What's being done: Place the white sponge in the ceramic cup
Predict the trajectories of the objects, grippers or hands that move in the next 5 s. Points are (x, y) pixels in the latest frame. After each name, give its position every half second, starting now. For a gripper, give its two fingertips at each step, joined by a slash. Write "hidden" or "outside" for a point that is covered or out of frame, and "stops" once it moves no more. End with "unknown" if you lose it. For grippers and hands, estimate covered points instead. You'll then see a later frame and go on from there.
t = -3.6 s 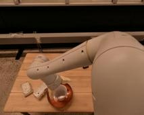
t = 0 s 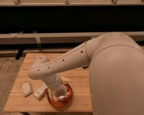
robot's right gripper: (53, 97)/(68, 82) (50, 94)/(66, 79) (44, 91)/(60, 76) (39, 89)/(55, 74) (38, 91)/(53, 75) (36, 92)/(51, 75) (35, 94)/(50, 78) (36, 95)/(50, 79) (37, 95)/(50, 80) (31, 93)/(45, 77) (22, 94)/(36, 78)

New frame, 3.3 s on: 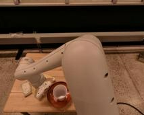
white sponge: (27, 89) (27, 89) (27, 89) (27, 89) (27, 89) (27, 89) (27, 89) (28, 87) (30, 85) (31, 82) (33, 80)
robot's right gripper: (36, 94)/(50, 79) (37, 95)/(50, 79) (34, 94)/(47, 78) (26, 93)/(40, 77) (18, 95)/(32, 79) (19, 96)/(33, 80) (21, 97)/(35, 81) (22, 98)/(35, 82) (24, 97)/(35, 84) (28, 92)/(32, 87) (29, 88)/(31, 86)

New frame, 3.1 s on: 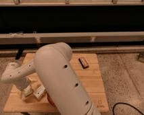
white sponge: (27, 89) (28, 87) (30, 84) (32, 82) (33, 79) (35, 77) (36, 74) (38, 72) (40, 69) (41, 67) (43, 65)
robot's right gripper: (21, 98)/(34, 82) (22, 98)/(35, 82) (25, 96)/(34, 85) (29, 90)/(31, 87) (30, 87)/(31, 85) (33, 81)/(34, 79) (35, 73)/(37, 72) (43, 70)/(44, 69) (45, 69)/(47, 68) (45, 70)/(47, 68) (47, 70)/(48, 68)

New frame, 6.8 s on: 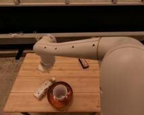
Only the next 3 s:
white sponge: (43, 68) (49, 74) (54, 82) (60, 89) (61, 91) (60, 92) (60, 92)
robot's right gripper: (47, 71)/(48, 70) (53, 77)/(54, 76) (57, 82)/(59, 80) (61, 86)/(63, 84) (61, 87)/(63, 85) (62, 86)/(62, 85) (62, 87)/(63, 86)

